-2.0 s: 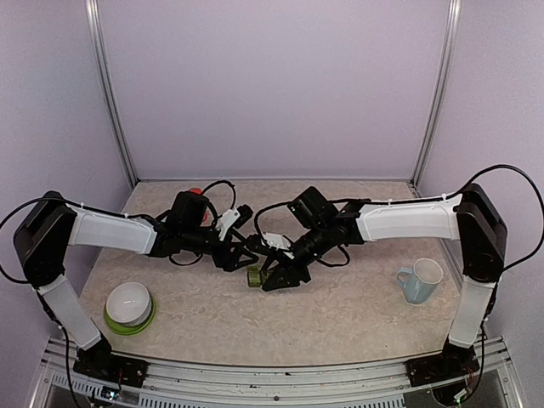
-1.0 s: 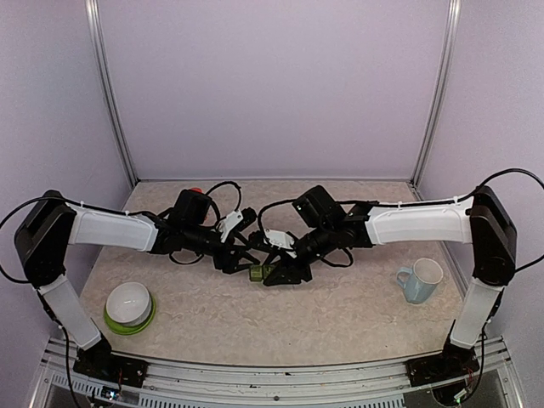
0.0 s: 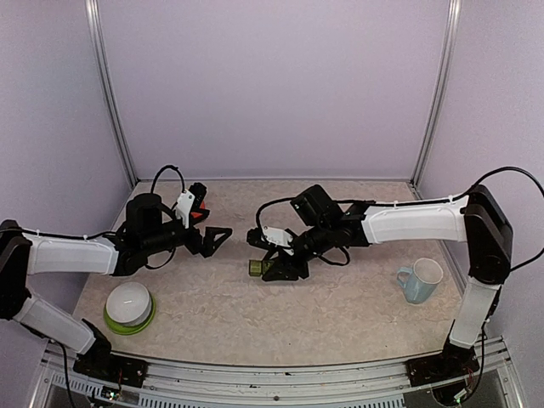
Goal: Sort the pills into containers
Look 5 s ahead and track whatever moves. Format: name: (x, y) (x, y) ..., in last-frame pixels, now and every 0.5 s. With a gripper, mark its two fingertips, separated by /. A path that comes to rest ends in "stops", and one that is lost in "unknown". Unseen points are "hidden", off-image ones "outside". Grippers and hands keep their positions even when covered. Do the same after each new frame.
green pill organizer: (266, 268) (266, 255) (267, 241) (267, 228) (266, 229) (269, 234) (270, 235) (270, 235) (268, 232) (264, 231) (263, 231)
robot's left gripper: (208, 213)/(230, 231) (203, 209)/(225, 226) (200, 209)/(223, 225) (197, 209)/(221, 225) (193, 208)/(217, 223) (190, 207)/(214, 222) (189, 208)/(213, 222) (190, 207)/(213, 221) (190, 207)/(213, 221) (190, 208)/(213, 222) (178, 204)/(205, 211)
robot's right gripper: (265, 277)/(265, 263) (262, 259)/(265, 246) (265, 240)/(268, 228) (266, 236)/(268, 225) (265, 237)/(268, 225) (269, 244)/(271, 232) (269, 247)/(271, 230) (278, 244)/(284, 224) (282, 228)/(292, 209) (274, 226)/(287, 206) (274, 224)/(291, 203)

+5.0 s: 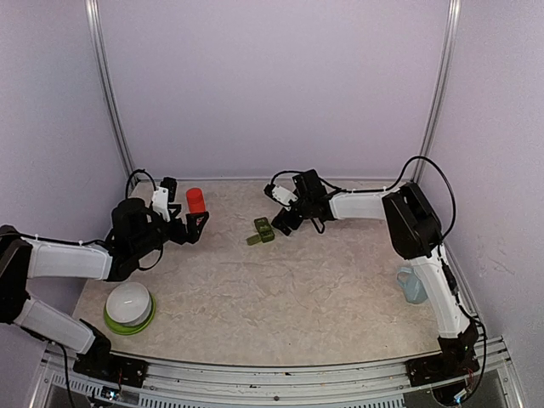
small white pill bottle: hidden (178, 226) (178, 226) (178, 226) (178, 226) (178, 226) (179, 227) (180, 228) (188, 226) (212, 221) (245, 217)
white bottle cap: hidden (177, 219) (177, 219) hidden hidden hidden hidden hidden hidden hidden (240, 209)
robot's left gripper: (180, 206)/(207, 214) (169, 191)/(198, 190) (163, 206)/(190, 201) (163, 214)/(188, 209) (171, 219)/(187, 216) (175, 219)/(184, 218) (173, 220)/(184, 218) (175, 223)/(187, 221) (179, 222)/(187, 222) (202, 210)/(209, 210) (240, 207)/(245, 210)
robot's right gripper: (274, 225)/(290, 203) (286, 200)/(309, 182) (291, 218)/(315, 204) (289, 214)/(313, 203) (288, 217)/(311, 206) (287, 217)/(310, 207) (286, 218)/(308, 207) (286, 219)/(307, 207) (284, 219)/(304, 207) (280, 223)/(291, 207) (277, 231)/(279, 209)

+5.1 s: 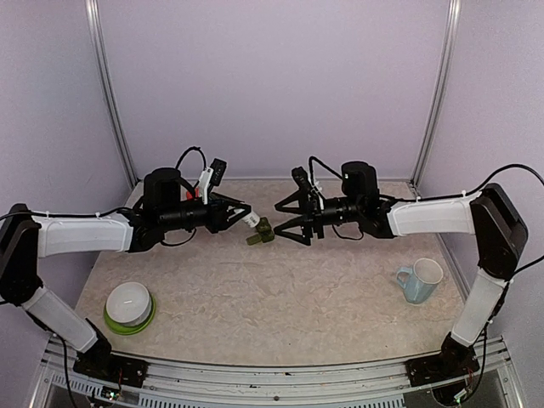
small white pill bottle: (248, 217) (260, 224) (260, 222) (260, 221) (261, 221) (261, 218) (259, 218) (257, 218) (254, 218) (261, 215) (270, 199)
white bottle cap: (240, 209) (251, 216) (250, 215) (250, 215) (251, 216) (250, 214) (249, 213) (247, 213) (244, 213) (252, 210) (261, 195)
robot's left gripper: (243, 205)/(249, 208) (257, 212)/(260, 219) (254, 208)/(256, 217) (256, 210)/(259, 219) (257, 211)/(260, 220) (255, 202)/(261, 206) (247, 188)/(264, 202) (258, 197)/(263, 220) (256, 202)/(261, 221) (255, 202)/(261, 220) (243, 198)/(246, 229)
robot's right gripper: (275, 232)/(276, 209) (270, 232)/(264, 209) (268, 234)/(260, 215) (266, 233)/(258, 218) (262, 231)/(257, 223) (259, 223)/(259, 215) (256, 230)/(256, 221) (255, 228)/(253, 219) (254, 224)/(254, 217) (262, 220)/(263, 214) (271, 206)/(269, 200)

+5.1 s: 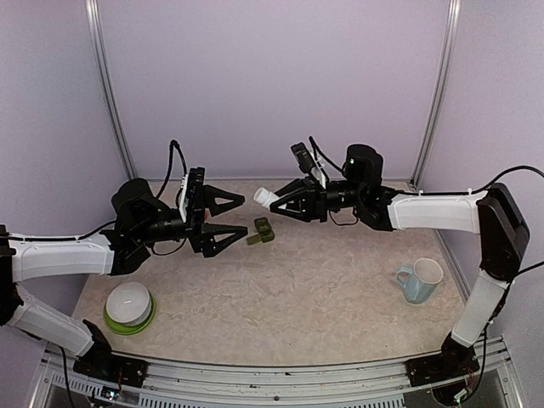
small white pill bottle: (269, 200) (267, 212) (265, 222) (266, 221) (270, 212) (263, 213) (255, 215) (251, 216) (254, 211) (260, 205) (262, 207)
white bottle cap: (260, 196) (257, 208) (254, 217) (256, 217) (260, 209) (253, 209) (245, 211) (242, 212) (245, 207) (250, 200) (252, 201)
robot's left gripper: (243, 199)/(246, 230) (249, 201)/(249, 232) (255, 214)/(255, 229) (256, 215)/(257, 226) (259, 209)/(262, 215) (254, 194)/(263, 219) (262, 196)/(263, 228) (262, 199)/(263, 225) (258, 201)/(262, 226) (255, 199)/(261, 228) (248, 194)/(256, 223)
robot's right gripper: (272, 208)/(269, 202) (272, 224)/(266, 220) (269, 228)/(262, 224) (269, 228)/(263, 223) (270, 220)/(270, 212) (263, 223)/(262, 214) (254, 228)/(252, 220) (251, 223)/(251, 216) (255, 219)/(256, 212) (259, 214)/(260, 208) (262, 214)/(261, 208)

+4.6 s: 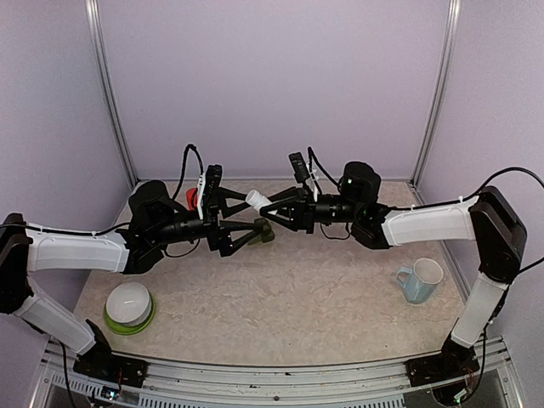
small white pill bottle: (262, 203) (262, 208) (261, 212) (261, 214) (261, 214) (262, 213) (267, 207) (275, 207) (277, 204) stops
white bottle cap: (252, 197) (252, 202) (252, 207) (252, 209) (252, 209) (252, 207) (249, 195) (236, 198) hidden hidden hidden
robot's left gripper: (254, 199)/(262, 227) (240, 187)/(247, 217) (244, 194)/(248, 216) (248, 200)/(252, 218) (252, 205)/(253, 215) (252, 203)/(255, 210) (247, 195)/(252, 195) (234, 197)/(240, 195) (211, 224)/(219, 222) (210, 251)/(218, 250) (209, 253)/(221, 252)
robot's right gripper: (261, 212)/(261, 205) (263, 216)/(261, 210) (263, 220)/(261, 213) (262, 223)/(260, 216) (262, 224)/(260, 217) (261, 221)/(261, 214) (264, 215)/(266, 206) (270, 216)/(274, 206) (272, 210)/(276, 200) (276, 210)/(280, 200) (276, 212)/(280, 201)

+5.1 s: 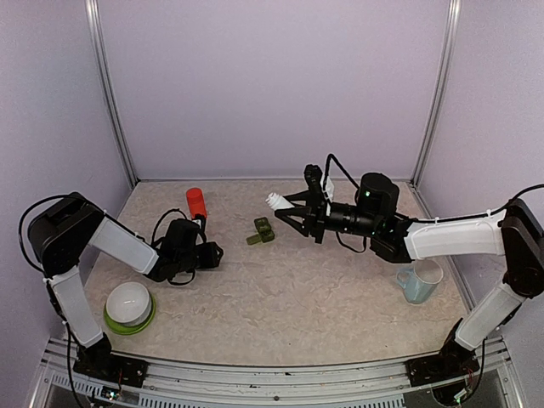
small white pill bottle: (281, 204) (284, 201) (287, 198) (292, 197) (298, 201) (299, 211) (299, 212) (298, 213) (293, 215) (293, 221) (292, 227)
robot's left gripper: (209, 253)/(221, 252) (207, 244)/(226, 243) (218, 227)/(241, 227) (221, 229)/(245, 231) (229, 229)/(252, 233) (238, 232)/(261, 238) (249, 236)/(267, 240) (256, 240)/(274, 245) (238, 224)/(258, 227) (232, 217)/(254, 219) (246, 211)/(266, 212)
robot's right gripper: (276, 212)/(281, 202) (278, 211)/(282, 201) (283, 206)/(287, 196) (290, 206)/(294, 196) (294, 207)/(298, 199) (295, 216)/(299, 210) (295, 217)/(299, 210) (294, 217)/(299, 211) (289, 220)/(294, 214) (285, 223)/(289, 218) (285, 226)/(289, 221)

